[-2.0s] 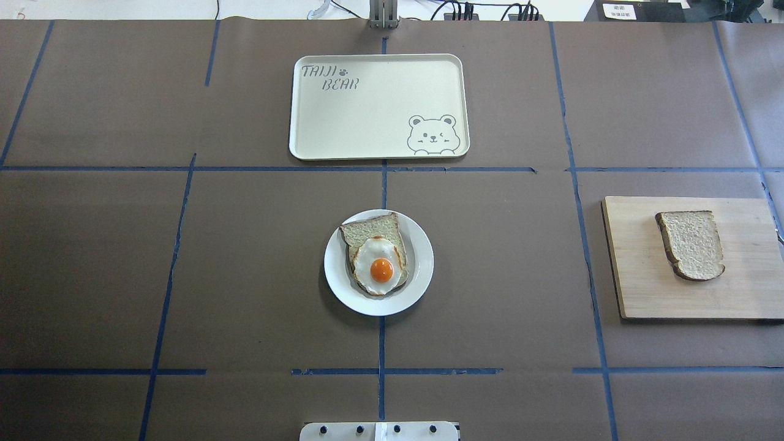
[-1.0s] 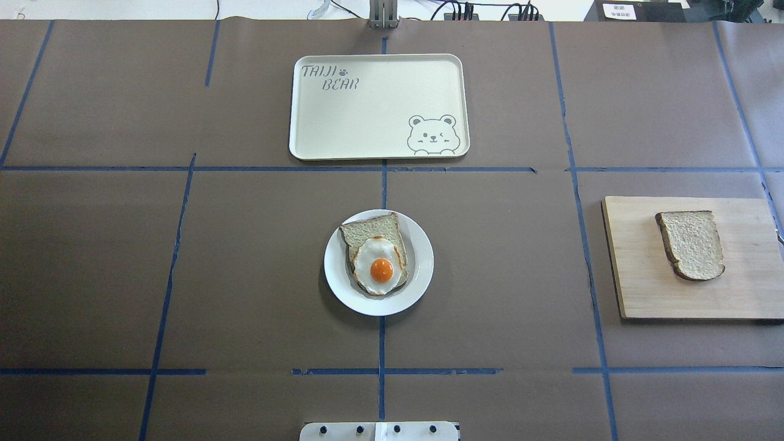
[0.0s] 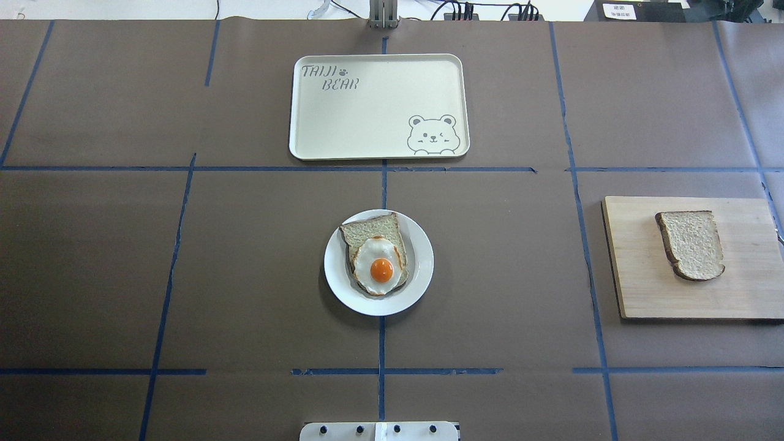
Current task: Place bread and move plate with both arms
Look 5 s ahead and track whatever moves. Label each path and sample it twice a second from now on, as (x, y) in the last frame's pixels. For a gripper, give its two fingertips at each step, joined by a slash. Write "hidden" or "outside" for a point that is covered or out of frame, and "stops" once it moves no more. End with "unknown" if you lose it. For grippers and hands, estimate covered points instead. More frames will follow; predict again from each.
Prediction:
robot's right gripper: outside outside outside (758, 210)/outside (718, 233)/(763, 237) (706, 236)/(749, 239) (701, 241)/(743, 243) (698, 242)/(737, 244) (698, 242)/(730, 244) (706, 242)/(713, 243) (704, 240)/(708, 240)

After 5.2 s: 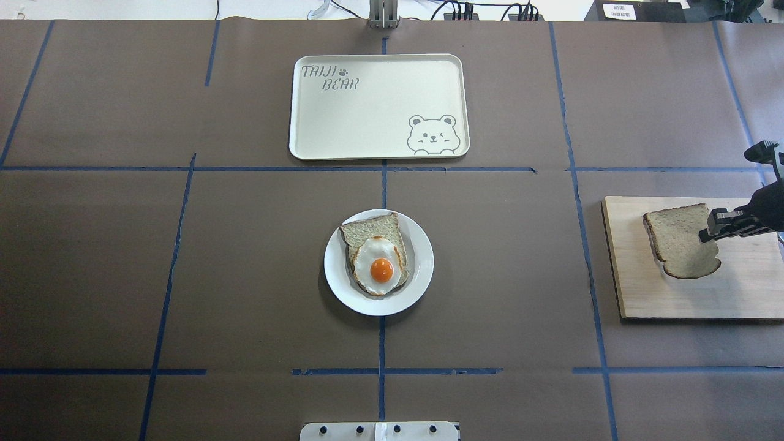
plain bread slice: (681, 240) (634, 193) (546, 200) (453, 215) (365, 230) (370, 240) stops
robot's left gripper: outside outside outside outside outside outside outside outside outside outside (29, 144)/(66, 131)
robot's right gripper: (702, 236)/(705, 237) (659, 193)/(663, 193) (563, 149)/(566, 151) (441, 187)/(445, 188) (385, 228)/(388, 229) (388, 238)/(391, 239) (393, 242)/(396, 243) (381, 241)/(404, 249) (390, 205)/(428, 219) (453, 132)/(492, 148) (529, 104)/(574, 103)

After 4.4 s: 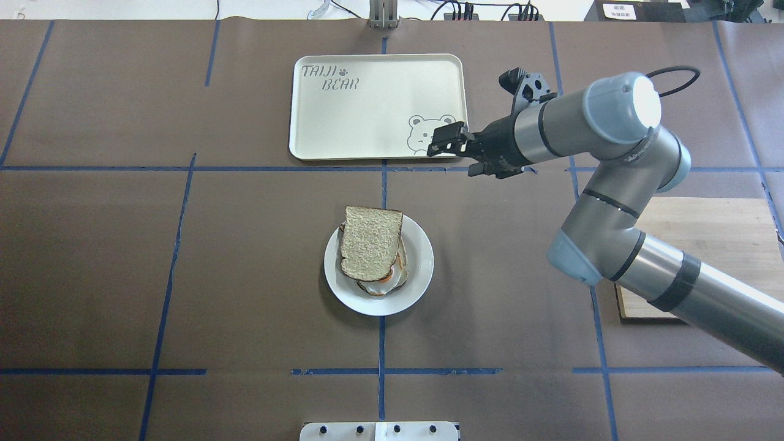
robot's left gripper: outside (3, 145)/(42, 135) (110, 154)/(142, 134) (211, 186)/(234, 164) (278, 228)/(292, 217) (312, 255)/(325, 246) (324, 261)/(335, 252) stops
robot's right gripper: (432, 152)/(469, 170) (508, 106)/(551, 111) (580, 99)/(626, 91) (621, 98)/(665, 91) (632, 101)/(677, 94) (636, 103)/(680, 97) stops

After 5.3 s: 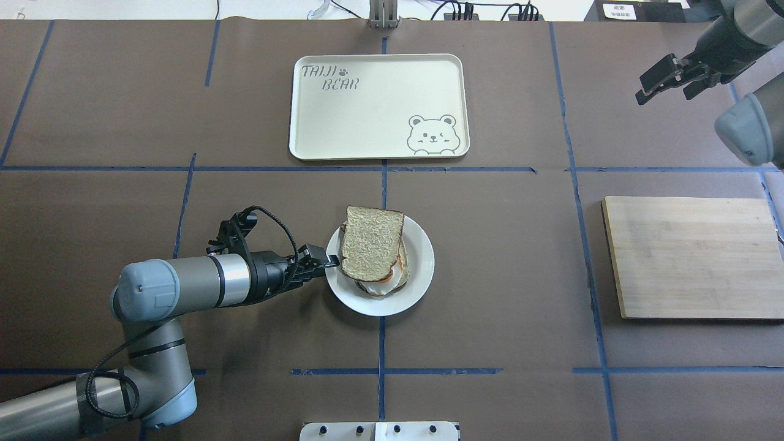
plain bread slice: (372, 243) (375, 243) (381, 241) (389, 236) (386, 182) (380, 123) (363, 78) (359, 72) (363, 75) stops
white plate with egg toast: (380, 262) (381, 262) (386, 261) (393, 260) (393, 206) (391, 146) (377, 98) stops
robot's left gripper: (329, 269)/(339, 260) (338, 272)/(348, 263) (343, 270)/(350, 264) (352, 266)/(354, 265) (358, 242)/(359, 241) (356, 160)/(357, 158) (348, 116)/(348, 114) (352, 113)/(353, 111) (359, 114)/(360, 112) (326, 131)/(351, 101) (242, 134)/(284, 115)
robot's right gripper: (639, 101)/(684, 95) (641, 103)/(686, 98) (642, 104)/(686, 98) (643, 101)/(687, 96) (652, 99)/(696, 94) (695, 102)/(739, 96) (749, 114)/outside (773, 112)/outside (773, 111)/outside (777, 120)/outside outside

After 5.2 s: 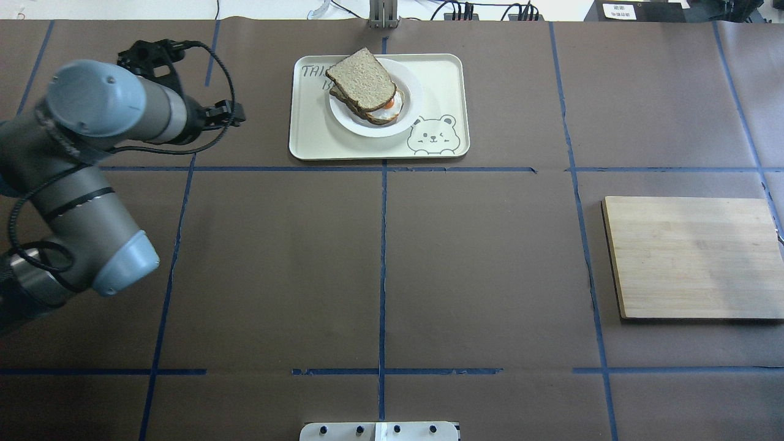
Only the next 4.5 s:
robot's left gripper: (188, 133)/(234, 120) (29, 107)/(82, 108) outside outside outside outside outside stops

